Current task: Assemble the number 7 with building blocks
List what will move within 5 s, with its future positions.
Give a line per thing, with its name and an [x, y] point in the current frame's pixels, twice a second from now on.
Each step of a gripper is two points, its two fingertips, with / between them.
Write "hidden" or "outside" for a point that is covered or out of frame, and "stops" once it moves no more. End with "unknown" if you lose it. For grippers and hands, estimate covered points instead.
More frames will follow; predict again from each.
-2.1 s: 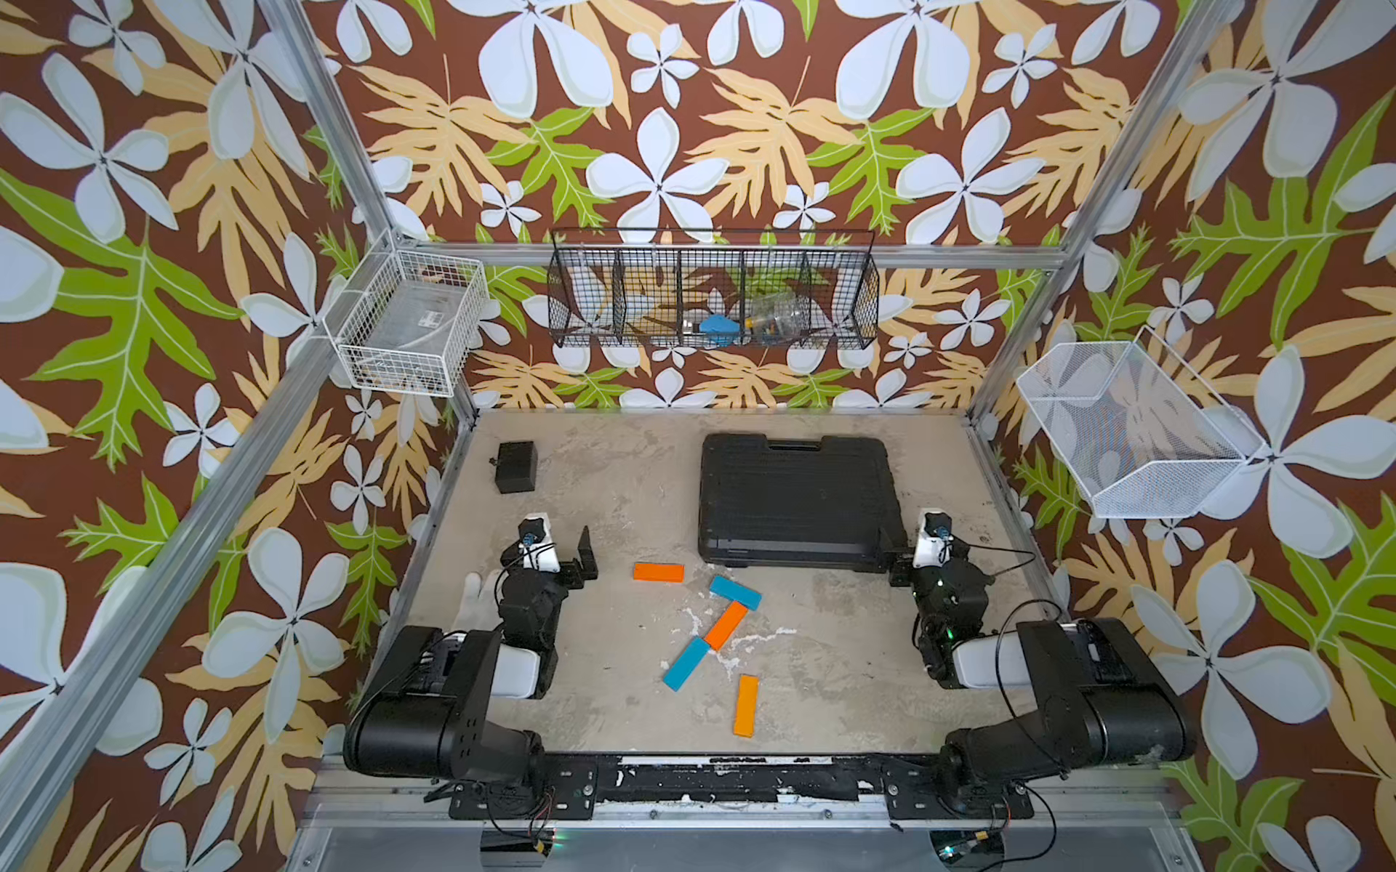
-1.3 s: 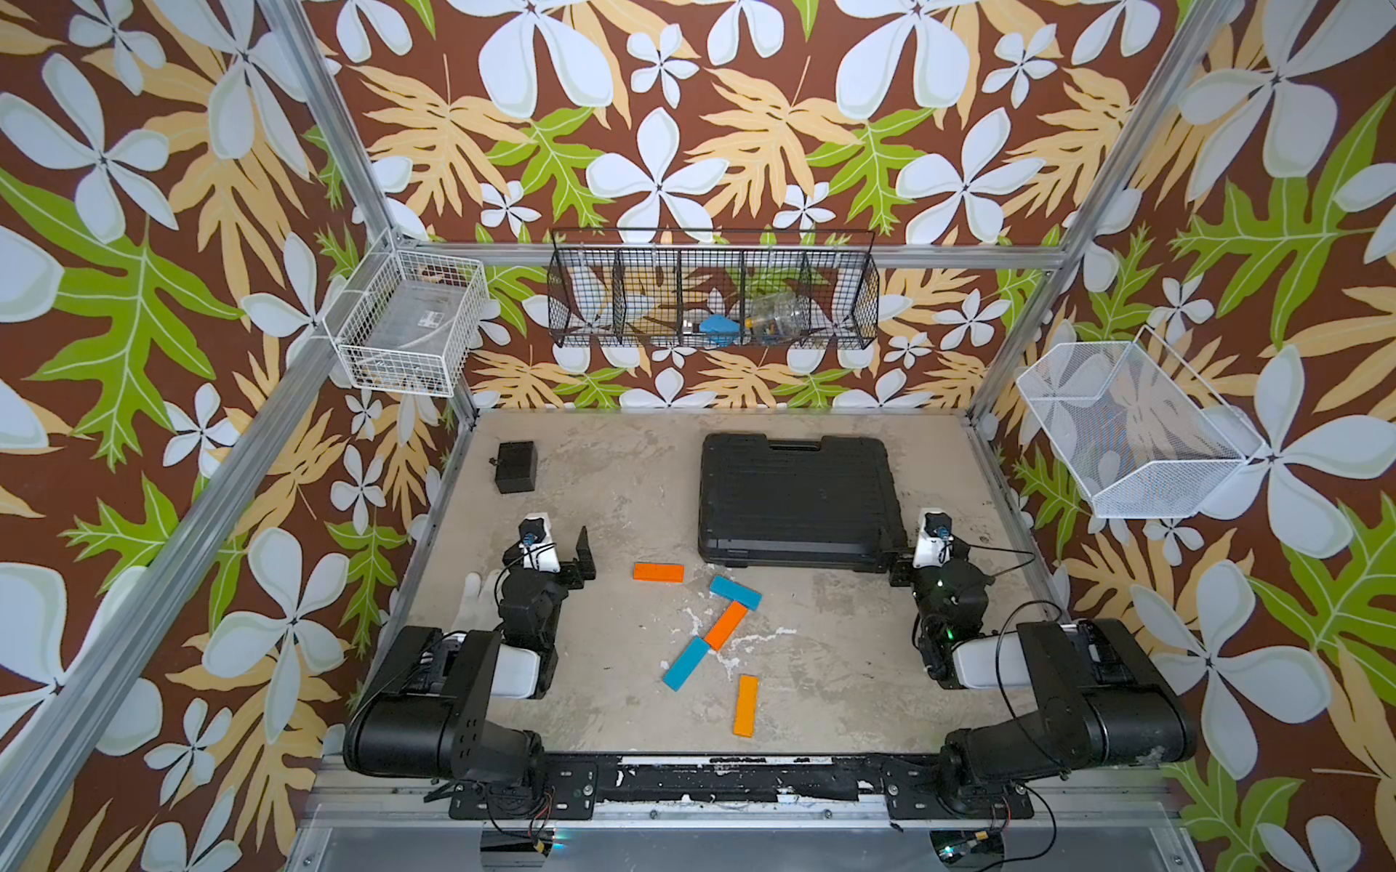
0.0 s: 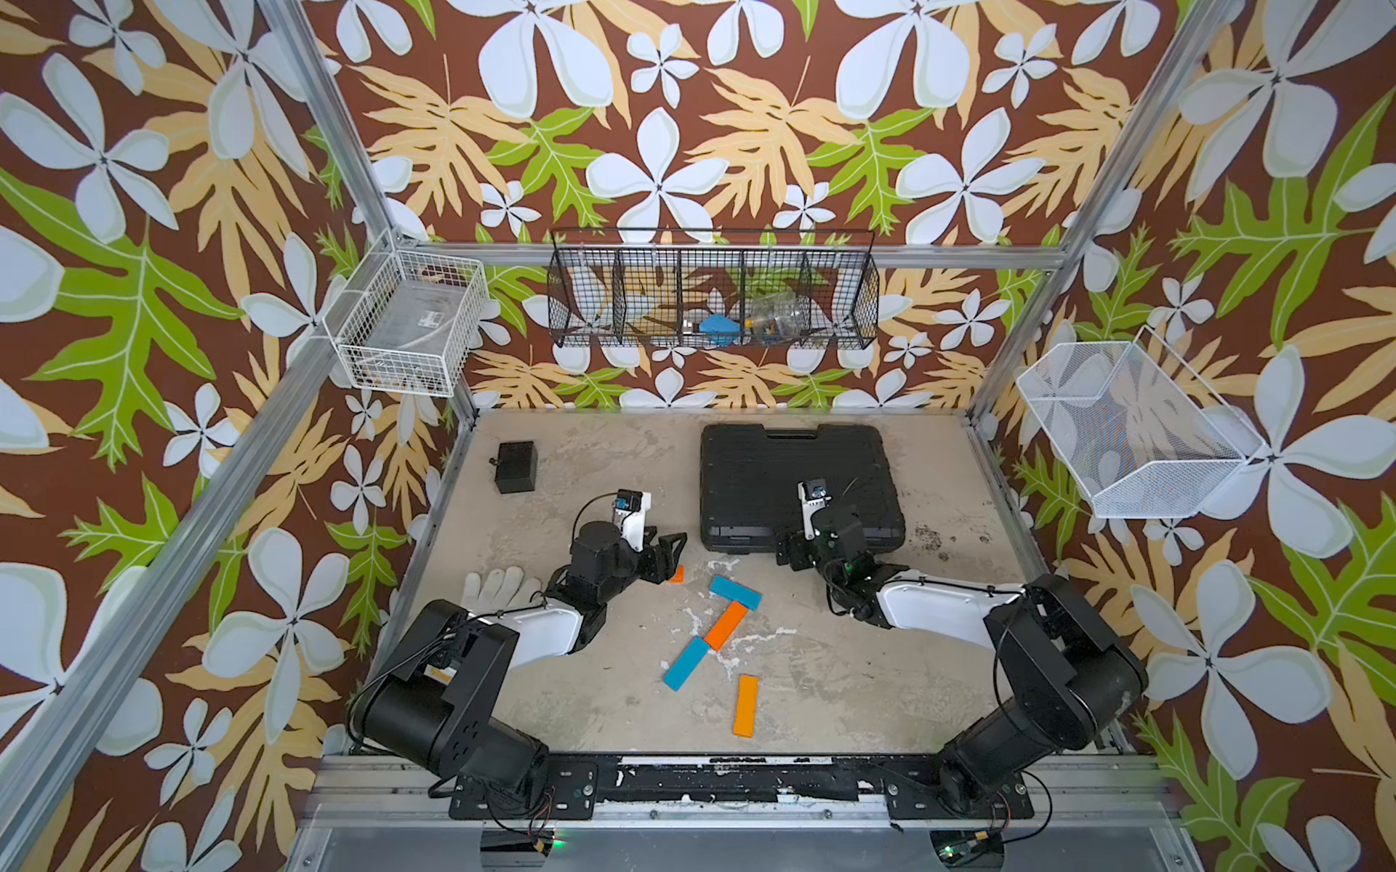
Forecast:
left gripper: [652, 530]/[687, 534] [623, 528]/[656, 528] [594, 526]/[625, 521] [584, 528]/[615, 523] [588, 528]/[621, 523] stops
right gripper: [779, 547]/[811, 541] [747, 566]/[778, 555] [715, 585]/[744, 569] [698, 598]/[726, 579] [701, 598]/[728, 579] [709, 600]/[733, 580] [719, 609]/[738, 586] stops

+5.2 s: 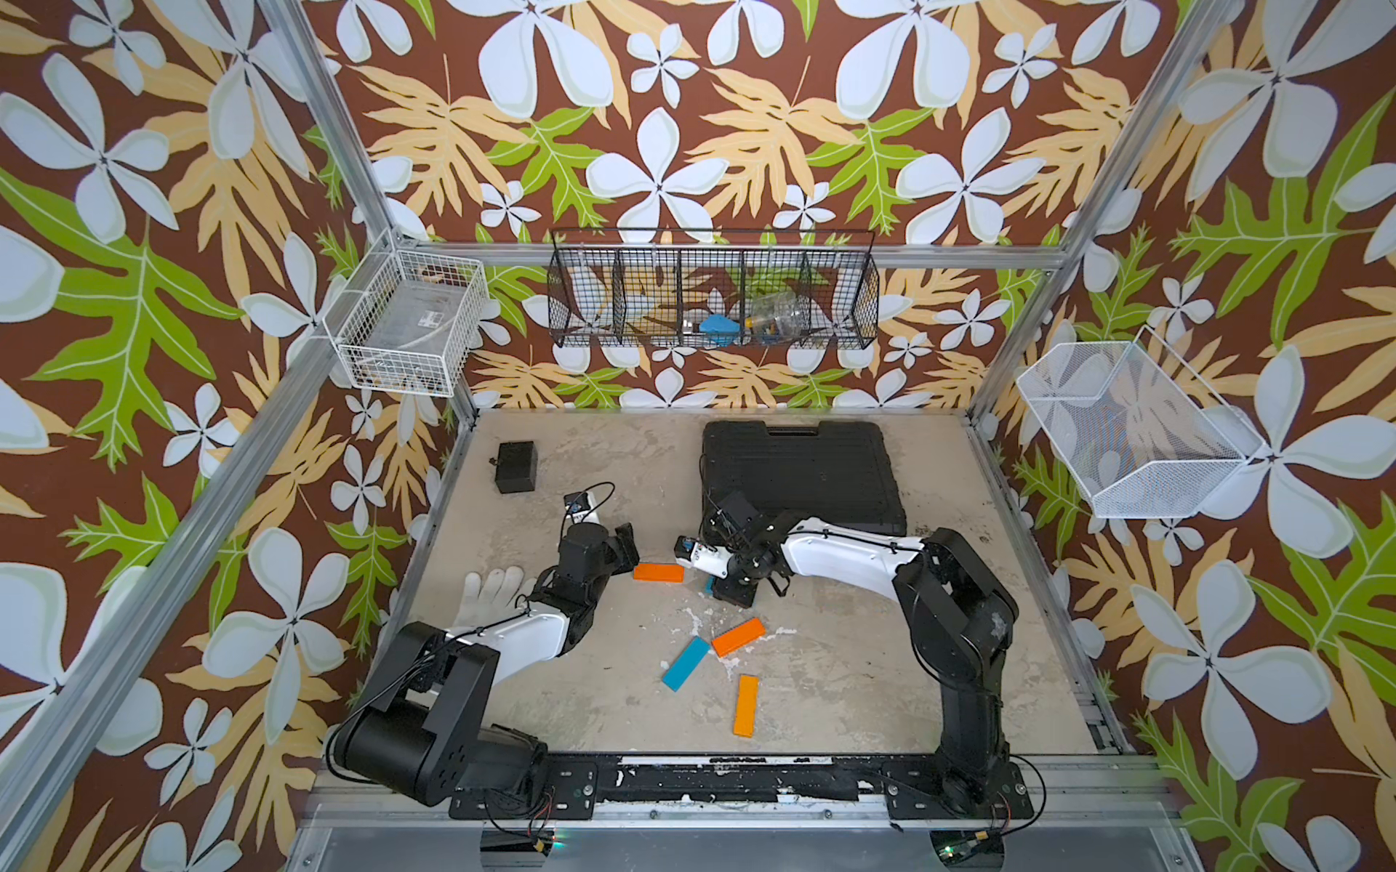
blue block: [726, 589] [716, 582] [709, 579] [703, 577] [699, 575] stops
right gripper: [726, 602]/[735, 580] [717, 595]/[723, 573] [712, 592]/[715, 569] [708, 590]/[710, 566] [703, 588]/[705, 564] [697, 584]/[699, 562] [696, 583]/[696, 560] [695, 587]/[698, 560] [700, 595]/[712, 564] [719, 616]/[737, 592] [725, 637]/[745, 617]

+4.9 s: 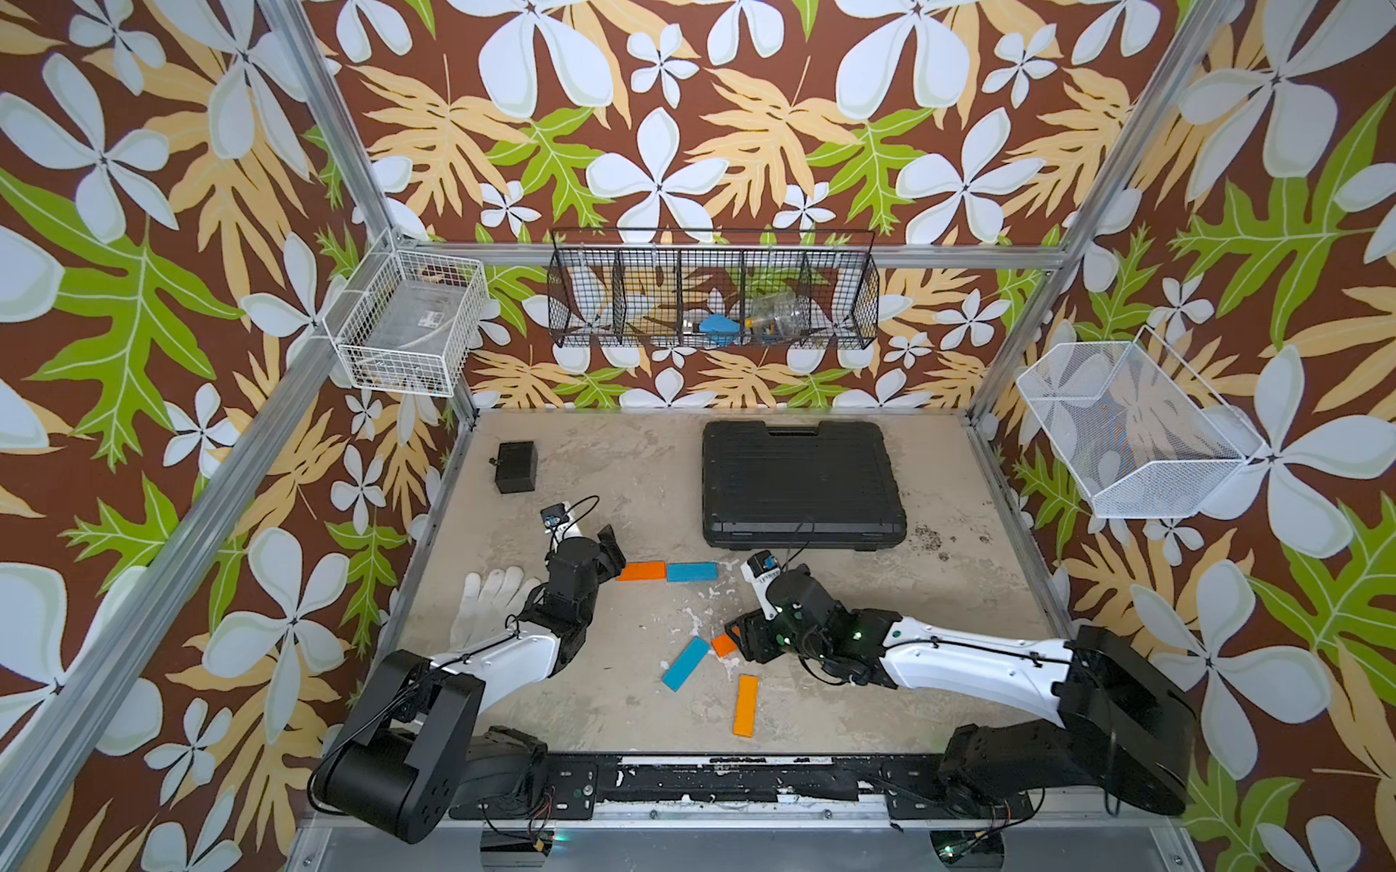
orange block: [737, 637] [737, 637] [737, 637] [737, 637] [737, 637] [737, 637] [737, 637] [737, 637] [737, 637] [737, 637] [703, 629]
right gripper: [729, 637]/[748, 617] [714, 628]/[734, 608] [700, 617]/[720, 595] [709, 599]/[724, 579] [703, 585]/[716, 570] [702, 582]/[715, 567] [700, 580]/[713, 565] [708, 572]/[724, 559] [710, 602]/[729, 587] [711, 634]/[734, 617] [716, 643]/[739, 627]

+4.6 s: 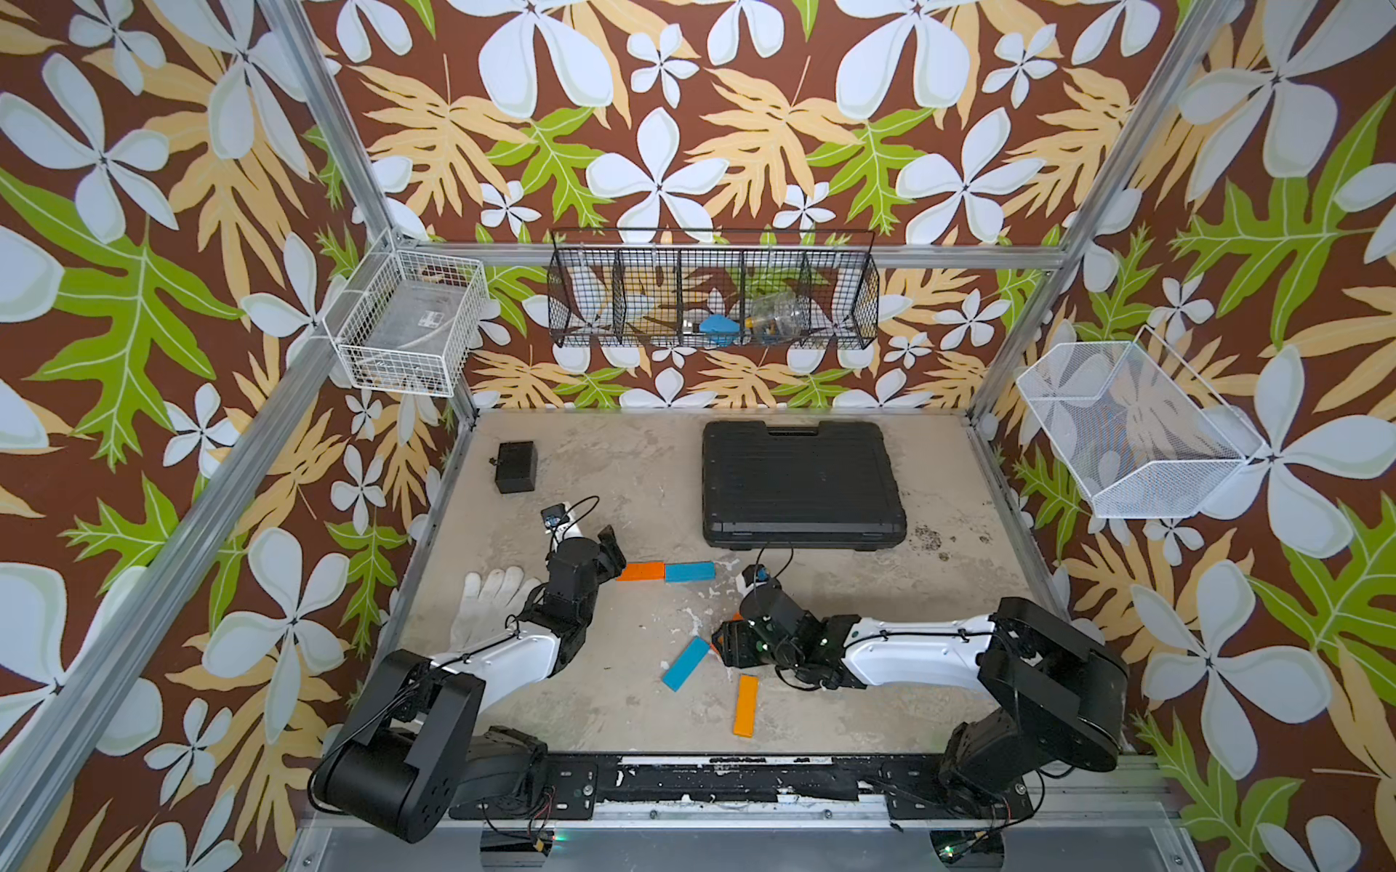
orange block: [737, 637] [690, 627] [652, 619] [652, 619] [652, 619] hidden hidden hidden hidden hidden hidden
right gripper: [711, 643]/[735, 626] [717, 643]/[740, 627] [720, 640]/[742, 625] [678, 633]/[700, 617] [643, 633]/[664, 614] [637, 631]/[659, 616] [642, 639]/[664, 627] [670, 653]/[691, 646] [692, 642]/[714, 639] stops

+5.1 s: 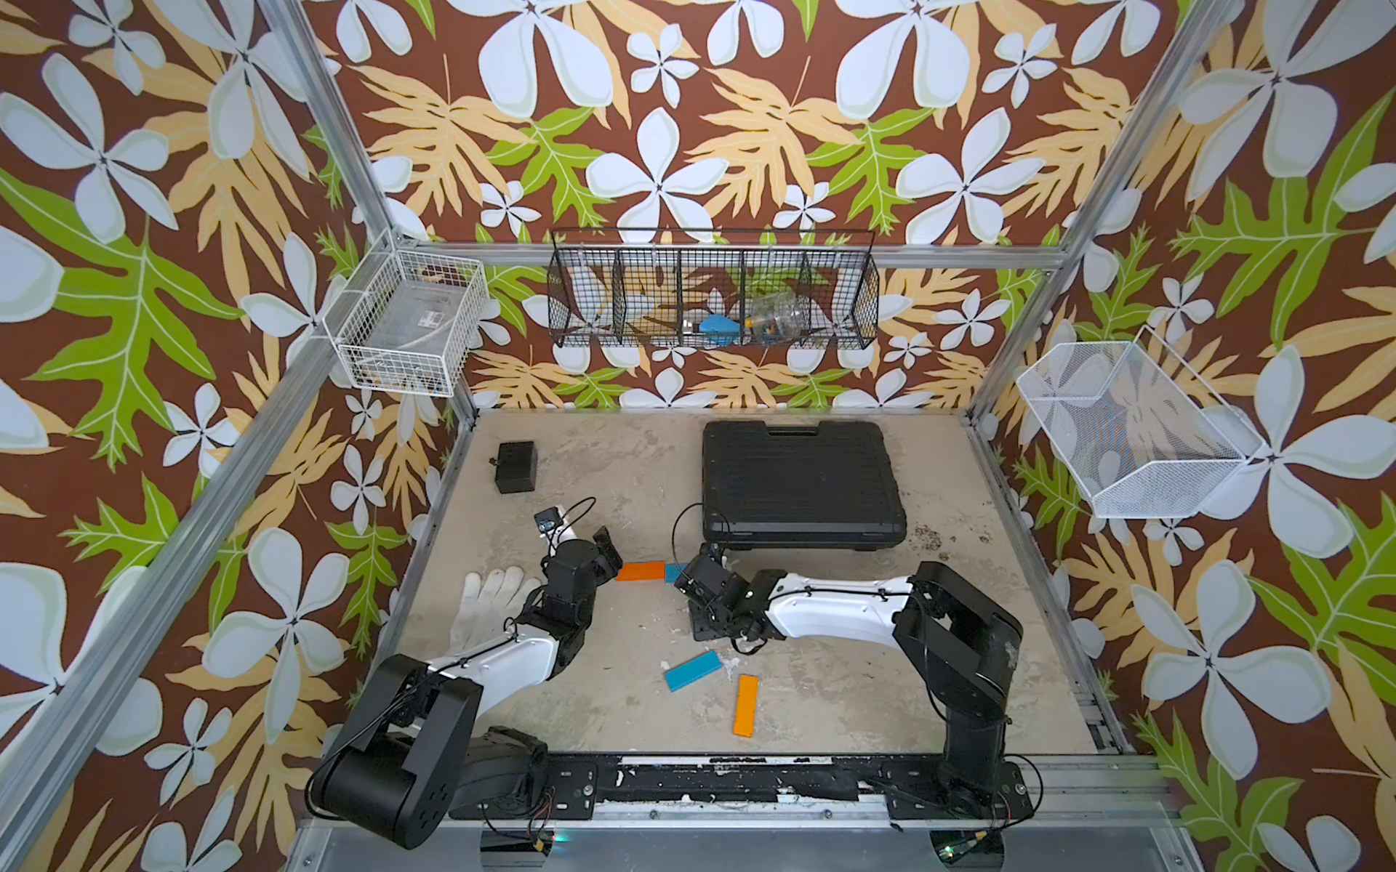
right gripper: [694, 632]/[715, 630] [695, 631]/[717, 630] [693, 626]/[716, 626] [688, 620]/[714, 620] [687, 617]/[713, 617] [687, 615]/[714, 615] [685, 615]/[719, 615] [683, 639]/[716, 627] [689, 686]/[705, 656] [687, 700]/[696, 665] [687, 702]/[694, 668]

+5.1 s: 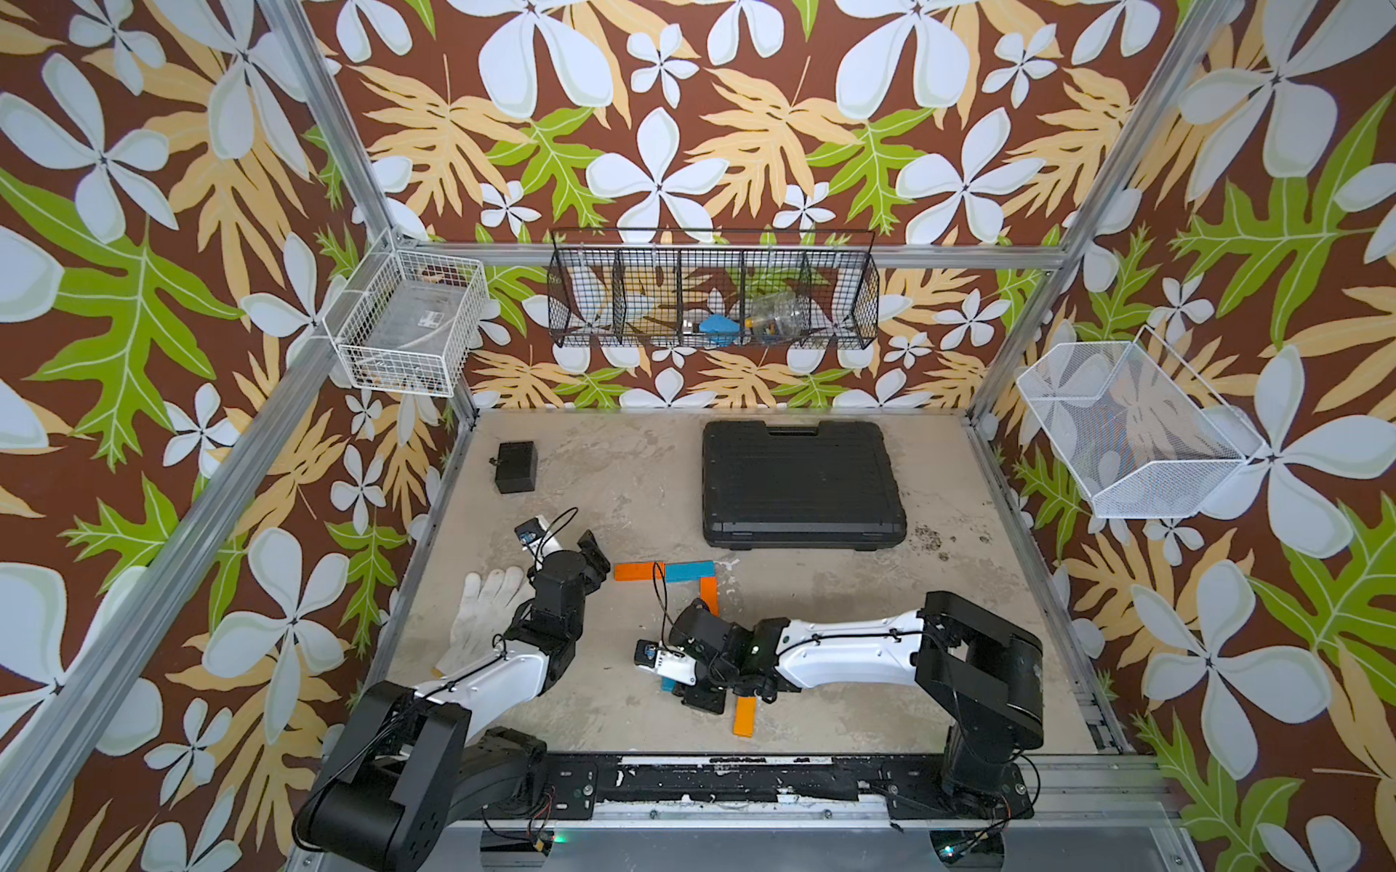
blue block: [687, 678] [696, 678] [718, 680] [720, 672] [720, 667] [718, 663] [702, 663] [709, 667] [715, 671] [714, 665] [715, 658]
right gripper: [687, 702]/[694, 669] [691, 695]/[709, 676] [707, 691]/[731, 682] [705, 680]/[731, 678] [705, 674]/[731, 674] [700, 669]/[729, 669] [687, 665]/[715, 665] [694, 669]/[722, 669] [700, 673]/[728, 673] [698, 668]/[726, 668] [698, 661]/[726, 661]

